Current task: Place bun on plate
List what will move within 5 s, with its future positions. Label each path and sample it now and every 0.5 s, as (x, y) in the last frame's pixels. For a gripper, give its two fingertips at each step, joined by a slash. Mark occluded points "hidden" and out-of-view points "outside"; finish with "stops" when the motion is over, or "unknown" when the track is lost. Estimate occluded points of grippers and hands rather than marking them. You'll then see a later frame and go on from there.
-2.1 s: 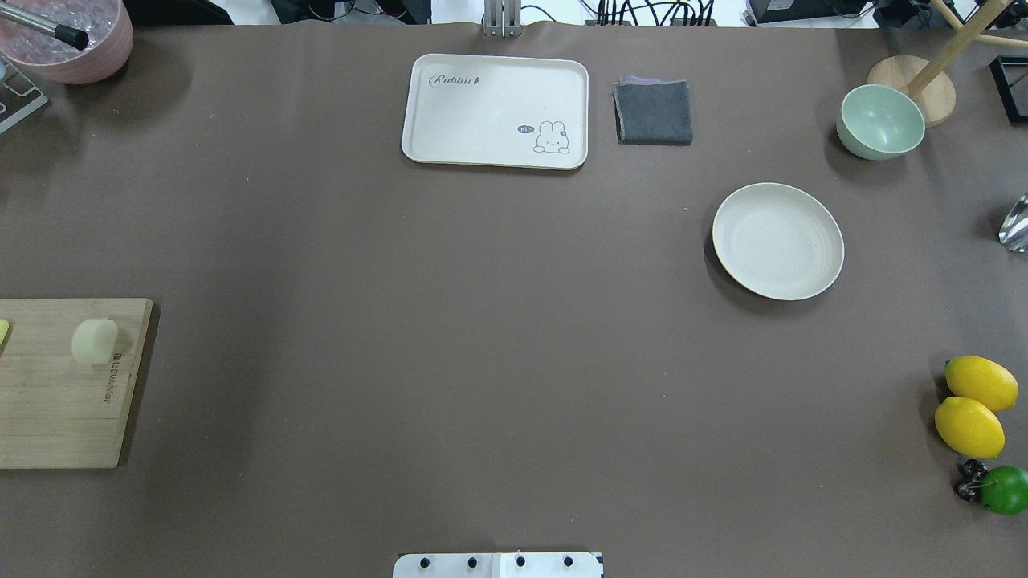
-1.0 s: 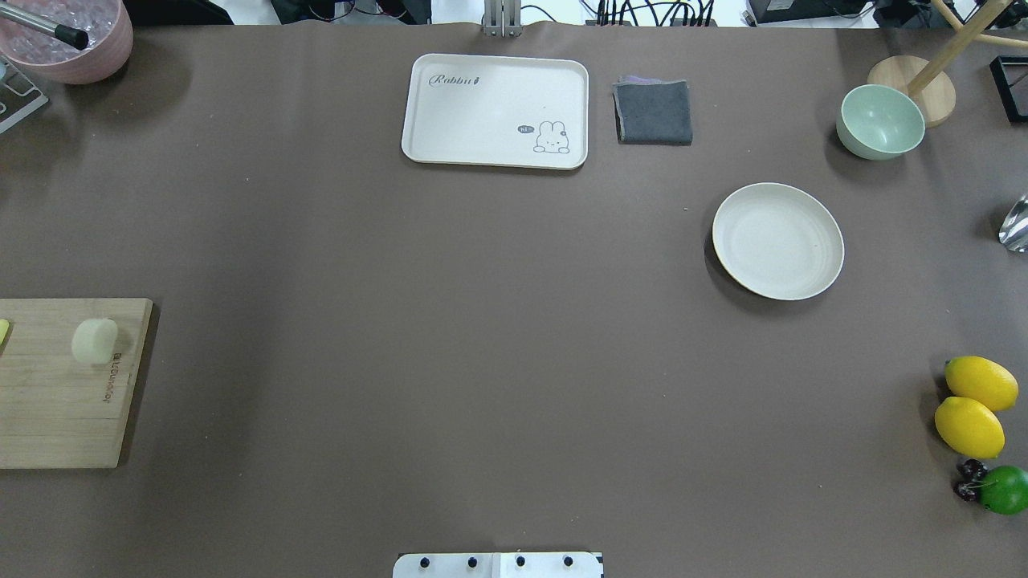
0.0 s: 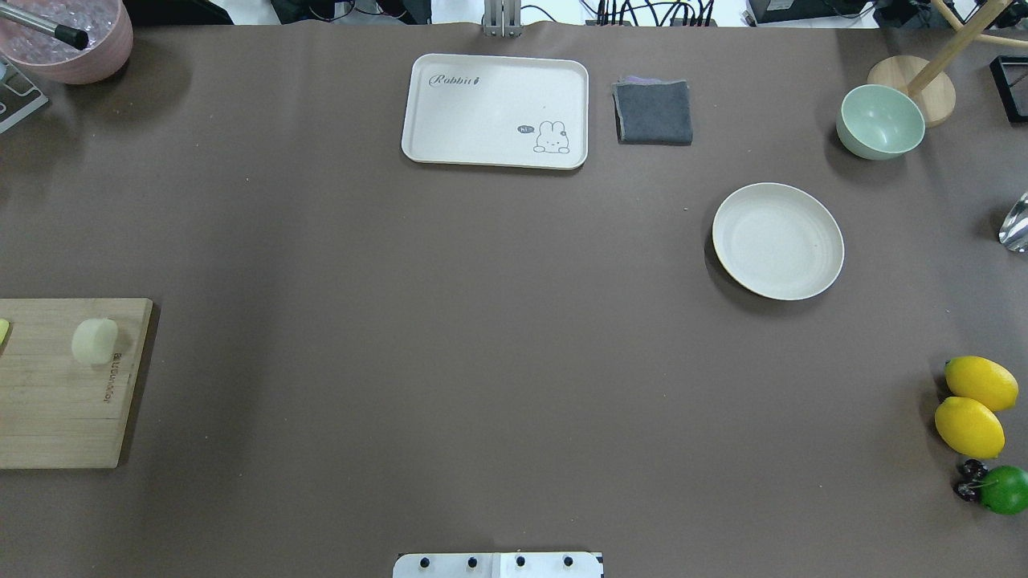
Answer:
round white plate: (777, 241) (777, 241) (777, 241) (777, 241) (777, 241) (777, 241) (777, 241) (777, 241) (777, 241) (769, 242) (744, 228)
robot's right gripper: outside outside outside outside outside (989, 201)/outside (858, 216)/(913, 210) (813, 242)/(863, 237) (815, 247)/(852, 244) (834, 239)/(836, 239) (808, 219)/(810, 219)

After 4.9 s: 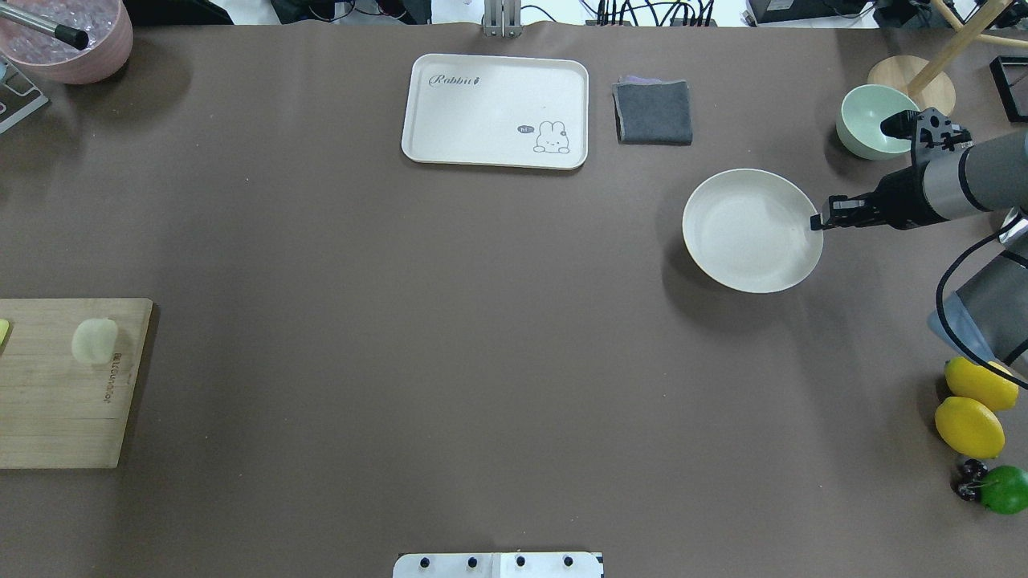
round white plate: (753, 230) (679, 221) (527, 272) (482, 297) stops
robot's left gripper: outside outside outside outside outside outside outside/(7, 278) (35, 304)/(95, 307) (66, 328)/(124, 334) (65, 329)/(121, 335) (87, 331)/(112, 333)
robot's right gripper: (816, 223)/(818, 223) (701, 225)/(703, 225) (583, 267)/(585, 267) (552, 285)/(555, 285) (550, 269)/(576, 270) (592, 208)/(649, 212) (665, 175)/(722, 176) (720, 166)/(777, 162) (749, 159)/(806, 156) (757, 166)/(812, 167) (770, 162)/(825, 164)

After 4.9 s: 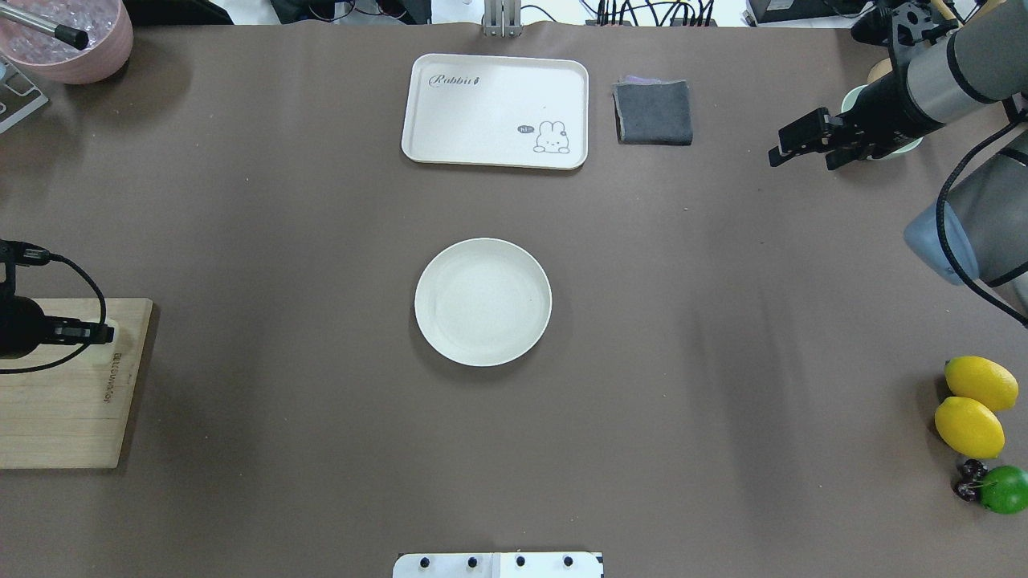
pale steamed bun: (98, 340) (104, 337) (171, 276) (264, 232) (410, 276) (476, 291) (491, 270) (501, 270) stops
robot's left gripper: (84, 330)/(114, 333) (98, 329)/(108, 330) (168, 266)/(176, 266) (294, 225)/(305, 224) (412, 269)/(423, 268) (465, 292)/(482, 291) (467, 302)/(494, 300) (438, 269)/(490, 264) (294, 184)/(360, 188) (83, 130)/(157, 138) outside
robot's right gripper: (769, 163)/(824, 165) (791, 165)/(846, 162) (851, 155)/(909, 153) (938, 172)/(996, 172) outside outside outside outside outside outside outside

